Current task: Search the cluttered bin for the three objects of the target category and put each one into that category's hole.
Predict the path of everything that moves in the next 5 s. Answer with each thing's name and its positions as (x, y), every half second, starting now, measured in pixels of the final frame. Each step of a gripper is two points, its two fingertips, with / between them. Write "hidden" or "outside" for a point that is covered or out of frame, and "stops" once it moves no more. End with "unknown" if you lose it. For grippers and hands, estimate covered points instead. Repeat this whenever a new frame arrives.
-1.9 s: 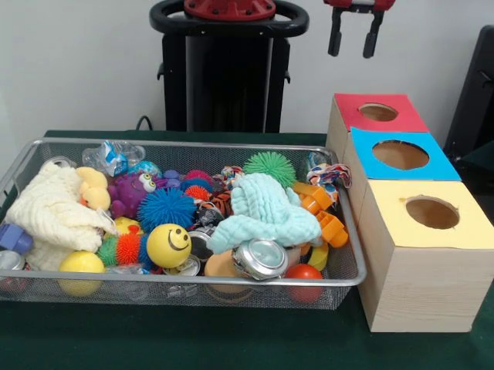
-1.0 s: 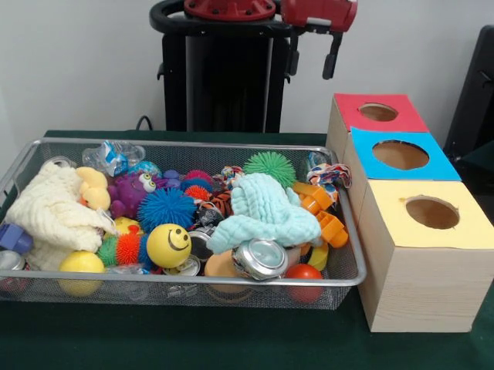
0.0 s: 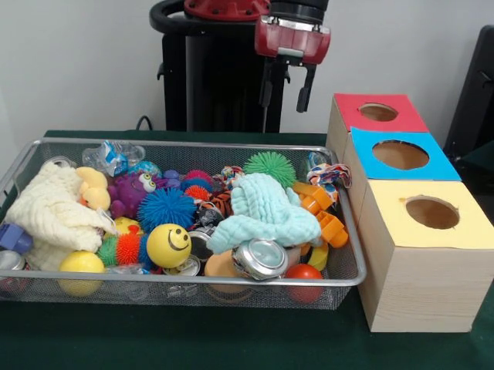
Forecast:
gripper: (293, 109)/(266, 104) (301, 121)/(273, 117) (312, 140)/(285, 137) (318, 148)/(292, 144) (319, 153)/(293, 150) (324, 160)/(299, 157) (328, 160)/(303, 156) (328, 162)/(302, 158) (325, 166)/(300, 162) (329, 171)/(303, 168) (333, 171)/(306, 167)

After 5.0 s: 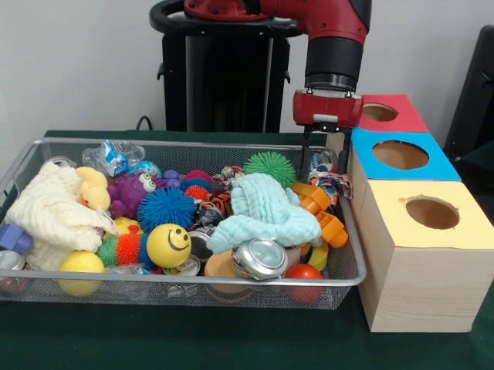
gripper: (333, 171)/(306, 167) (331, 172)/(304, 168) (329, 172)/(303, 168) (329, 173)/(303, 169) (317, 171)/(315, 170) (316, 170)/(316, 170) (316, 169)/(316, 169) (330, 171)/(303, 166) stops

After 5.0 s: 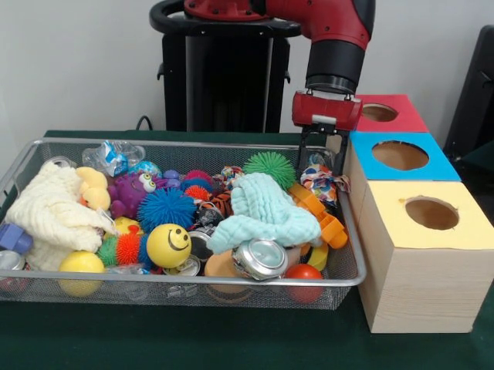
gripper: (328, 172)/(301, 167) (329, 172)/(302, 167) (330, 171)/(303, 166) (327, 169)/(299, 164) (269, 175)/(245, 163) (252, 176)/(232, 163) (281, 171)/(261, 159) (314, 155)/(290, 146) (312, 164)/(286, 157) (318, 173)/(292, 167) (323, 175)/(298, 169)

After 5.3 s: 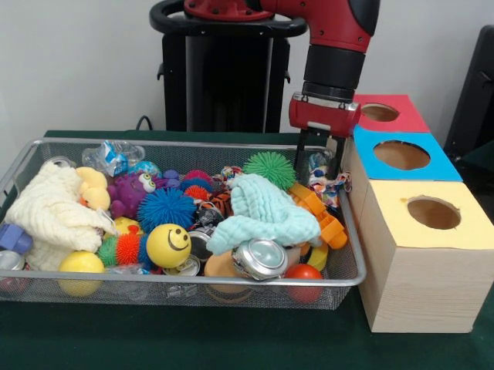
gripper: (324, 176)/(298, 170) (311, 176)/(311, 176) (309, 182)/(301, 180) (317, 188)/(291, 183) (318, 190)/(293, 185) (306, 187)/(306, 187) (307, 185)/(307, 185) (320, 170)/(320, 170) (332, 153)/(329, 153) (337, 155)/(311, 152) (337, 156)/(310, 154)

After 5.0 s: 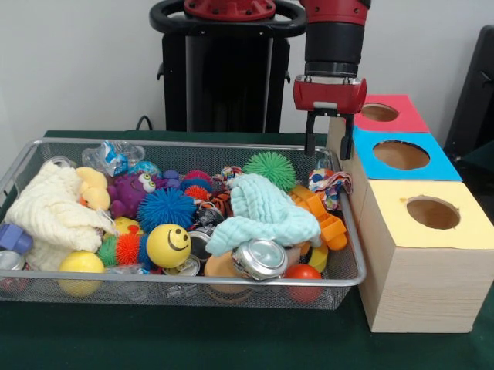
crumpled polka-dot paper: (330, 187) (330, 187) (330, 187) (329, 188) (329, 188) (330, 187) (329, 187) (327, 188) (327, 189) (330, 186) (339, 177)
gripper: (337, 156)/(310, 154) (332, 158)/(306, 155) (326, 166)/(301, 163) (323, 174)/(298, 171) (321, 176)/(297, 173) (322, 177)/(298, 174) (323, 179)/(299, 176) (309, 182)/(309, 182) (308, 183)/(308, 183) (310, 181)/(310, 181) (319, 169)/(319, 169)

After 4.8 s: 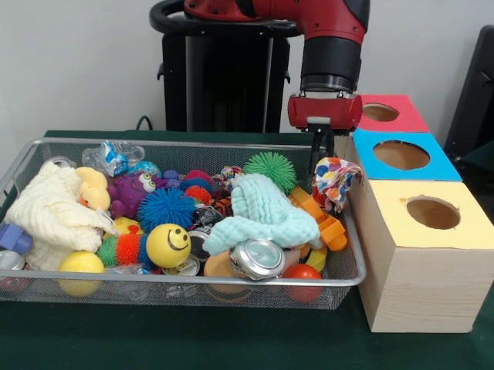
crumpled polka-dot paper: (335, 180) (344, 172) (356, 156) (376, 141) (389, 132) (404, 131) (407, 138) (416, 143) (432, 145) (454, 152) (465, 164)
gripper: (315, 173)/(315, 173) (326, 162)/(326, 162) (341, 147)/(341, 147) (356, 131)/(356, 131) (366, 122)/(366, 122) (381, 121)/(381, 121) (383, 128)/(383, 128) (390, 135)/(390, 135) (405, 133)/(405, 133) (430, 139)/(430, 139) (435, 153)/(435, 153)

